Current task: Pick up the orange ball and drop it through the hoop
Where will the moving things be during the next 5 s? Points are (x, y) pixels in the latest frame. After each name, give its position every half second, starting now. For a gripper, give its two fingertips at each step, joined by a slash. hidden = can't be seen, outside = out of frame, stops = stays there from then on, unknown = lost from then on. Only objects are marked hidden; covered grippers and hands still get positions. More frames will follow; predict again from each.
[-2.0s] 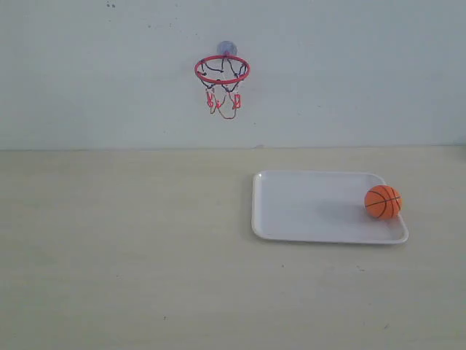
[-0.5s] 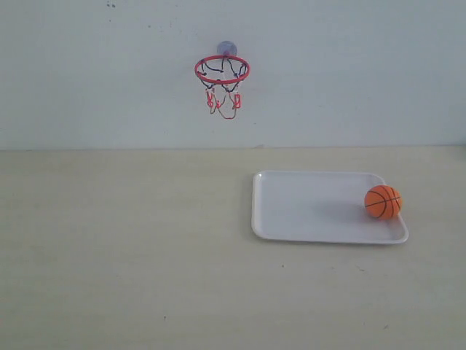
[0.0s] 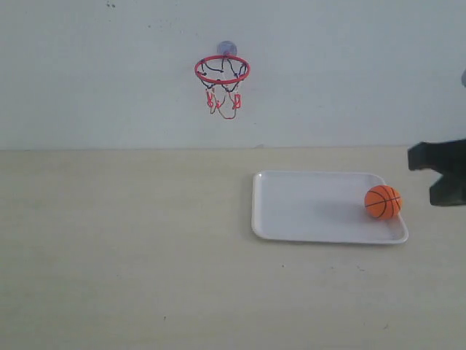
small orange basketball: (383, 203) (383, 203) (383, 203) (383, 203) (329, 106) (255, 24) (222, 44) (224, 57) (233, 104) (238, 143) (225, 151)
robot's right gripper: (437, 197)/(438, 198) (356, 169)/(408, 173) (359, 191)/(409, 188) (367, 203)/(400, 202) (313, 97)/(340, 108) (236, 10)/(259, 29) (212, 36)/(231, 57) (213, 28)/(233, 49) (206, 23)/(238, 53) (282, 28)/(309, 60) (307, 39)/(335, 73)

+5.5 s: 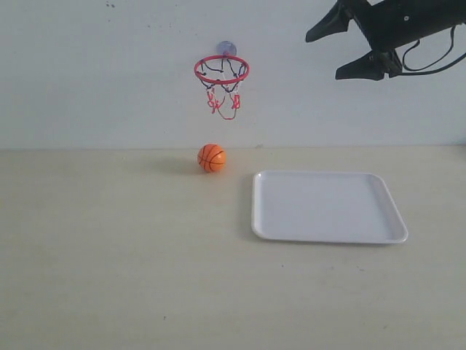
small orange basketball: (212, 158) (217, 154) (225, 150) (227, 147) (218, 152) (220, 151) stops
robot's right gripper: (307, 41)/(335, 75) (277, 76)/(315, 97) (304, 163)/(352, 178) outside outside (448, 337)/(449, 337) (418, 295)/(419, 295) outside outside outside outside

